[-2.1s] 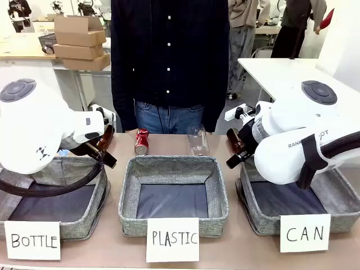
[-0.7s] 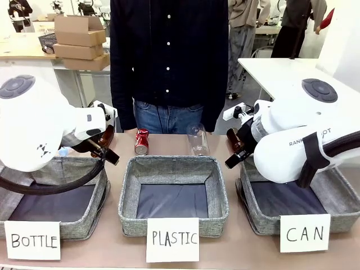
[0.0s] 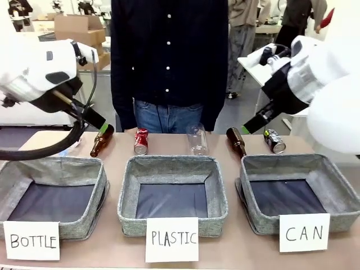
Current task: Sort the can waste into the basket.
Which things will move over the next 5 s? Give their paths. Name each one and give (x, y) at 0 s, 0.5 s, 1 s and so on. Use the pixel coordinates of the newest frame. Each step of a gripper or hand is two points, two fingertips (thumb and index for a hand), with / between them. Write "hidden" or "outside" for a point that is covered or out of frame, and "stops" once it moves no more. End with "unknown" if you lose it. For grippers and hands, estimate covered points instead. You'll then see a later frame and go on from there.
large clear plastic bottle: (198, 142) (198, 142) (198, 142) (198, 142) (187, 135) (169, 28) (165, 1) (167, 75) (170, 198) stops
hand on the right: (202, 138)/(206, 143) (202, 138)/(206, 143) (189, 108)/(191, 113) (183, 124)/(195, 131) (175, 124)/(190, 127) (173, 26)/(181, 25) (173, 1)/(179, 0) (169, 71)/(178, 77) (162, 188)/(178, 204) (188, 114)/(187, 119) (191, 133)/(195, 136)
robot's left gripper: (105, 129)/(81, 116) (87, 108)/(76, 110) (58, 90)/(60, 113) (55, 87)/(56, 112) (53, 87)/(55, 111) (53, 88)/(55, 112) (58, 119)/(40, 122) (62, 123)/(43, 123) (96, 115)/(78, 110) (141, 146)/(124, 143) (144, 142)/(126, 140)
robot's right gripper: (265, 114)/(244, 130) (277, 102)/(260, 99) (303, 90)/(303, 63) (300, 91)/(299, 66) (302, 92)/(301, 66) (298, 105)/(289, 84) (303, 96)/(297, 72) stops

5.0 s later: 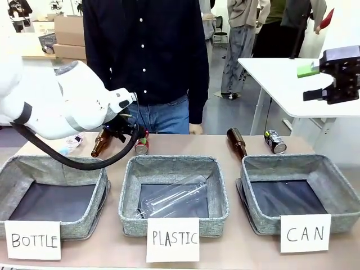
crushed red can: (142, 142) (142, 142) (141, 142) (140, 142) (140, 140) (138, 127) (132, 119) (122, 131) (176, 146) (244, 171) (304, 184)
brown glass bottle: (237, 142) (237, 142) (237, 142) (237, 142) (237, 142) (234, 132) (206, 63) (177, 3) hidden hidden hidden
hand on the right: (191, 133)/(195, 136) (190, 133)/(194, 136) (192, 132)/(195, 135) (197, 129)/(198, 134) (222, 122)/(228, 125) (225, 130)/(241, 135) (200, 60)/(210, 70) (178, 3)/(182, 4) outside outside outside
robot's left gripper: (144, 142)/(126, 140) (151, 129)/(132, 133) (151, 137)/(132, 142) (144, 144)/(137, 145) (144, 143)/(140, 144) (142, 130)/(132, 132) (142, 116)/(135, 117) (131, 128)/(126, 129) (172, 152)/(170, 145) (297, 176)/(290, 163) (311, 194)/(302, 182)
robot's right gripper: (302, 97)/(297, 73) (302, 97)/(297, 73) (302, 97)/(297, 73) (302, 97)/(297, 73) (302, 97)/(297, 73) (302, 97)/(297, 73) (303, 97)/(298, 73) (303, 97)/(297, 73) (345, 83)/(339, 56) outside outside

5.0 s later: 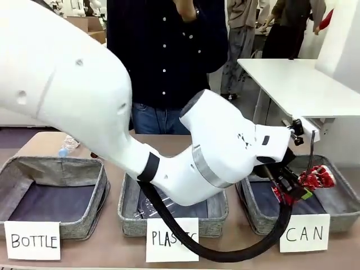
crushed red can: (304, 184) (285, 200) (296, 203) (300, 207) stops
brown glass bottle: hidden hidden hidden hidden hidden hidden hidden hidden (84, 151) (64, 189) (57, 201)
hand on the left: outside outside outside outside outside outside outside outside (92, 150)/(70, 167) (80, 173)/(51, 187) (113, 149)/(96, 159)
hand on the right: outside outside outside outside outside outside outside outside (206, 133)/(210, 137) (205, 133)/(208, 137) (198, 134)/(202, 138)
robot's left gripper: (311, 194)/(302, 182) (296, 188)/(281, 169) (300, 186)/(281, 164) (261, 188)/(241, 175) (175, 125)/(160, 132) (44, 59)/(52, 94) (59, 69)/(63, 101) (57, 68)/(61, 100) stops
robot's right gripper: outside outside outside outside (320, 114)/(309, 91) (254, 114)/(254, 83) (258, 115)/(258, 84) (257, 115)/(257, 84) (258, 117)/(256, 88) (283, 125)/(260, 115) (300, 129)/(274, 120)

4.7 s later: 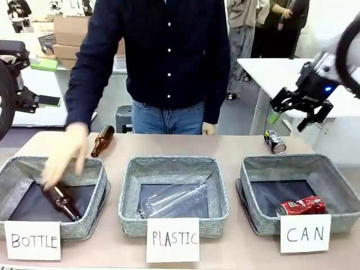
brown glass bottle: (60, 200) (56, 202) (43, 205) (41, 206) stops
black soda can: (274, 141) (274, 141) (274, 141) (274, 141) (274, 142) (272, 142) (270, 142) (271, 136) (286, 121) (305, 149) (313, 157)
brown glass bottle: (103, 140) (103, 140) (103, 140) (103, 140) (103, 140) (128, 128) hidden hidden (145, 35) (83, 166) (67, 199)
hand on the left: (79, 173)/(47, 188) (136, 133)/(129, 139) outside outside (119, 129)/(100, 132) (140, 124)/(122, 130) outside outside (137, 11)/(133, 22) (87, 153)/(81, 167) (102, 134)/(95, 141)
hand on the right: (204, 134)/(208, 138) (194, 133)/(199, 138) (189, 132)/(193, 136) (190, 133)/(194, 137) (198, 135)/(203, 139) (201, 136)/(206, 141) (201, 135)/(205, 140) (199, 135)/(204, 140) (201, 136)/(205, 141) (204, 133)/(207, 137) (201, 133)/(204, 137)
robot's right gripper: (298, 130)/(272, 121) (302, 127)/(276, 119) (302, 133)/(280, 130) (284, 140)/(264, 136) (277, 146)/(258, 142) (269, 146)/(263, 145) (268, 146)/(265, 145) (271, 144)/(262, 143) (285, 122)/(275, 119) (303, 159)/(299, 161) (309, 164)/(309, 168)

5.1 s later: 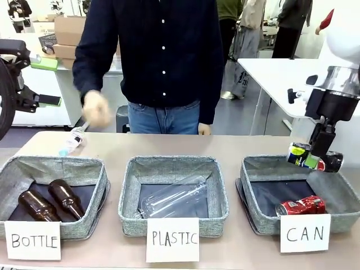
black soda can: (314, 157) (290, 179) (278, 189) (280, 189) stops
small plastic bottle with blue cap: (72, 142) (72, 142) (72, 142) (72, 142) (85, 134) (119, 116) (152, 98) (158, 65) (164, 33) (145, 196) (145, 197)
hand on the left: (109, 120)/(101, 125) (120, 130)/(114, 135) (126, 136)/(122, 142) (131, 136)/(127, 141) (138, 127)/(132, 136) (146, 108)/(138, 123) (154, 89)/(143, 110) (153, 53)/(148, 72) (152, 17)/(154, 34) (158, 186)/(136, 199) (150, 104)/(147, 114)
robot's right gripper: (309, 161)/(309, 167) (310, 159)/(310, 166) (311, 155)/(311, 164) (300, 125)/(307, 118) (300, 106)/(315, 86) (302, 110)/(316, 92) stops

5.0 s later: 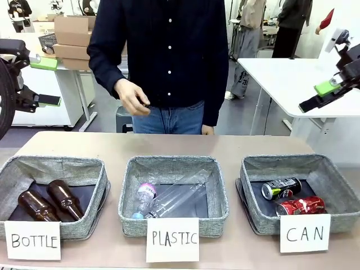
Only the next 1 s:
hand on the left: (150, 104)/(147, 114) (129, 135)/(124, 141) (128, 136)/(123, 141)
hand on the right: (203, 134)/(207, 139) (193, 133)/(197, 137) (194, 133)/(198, 136)

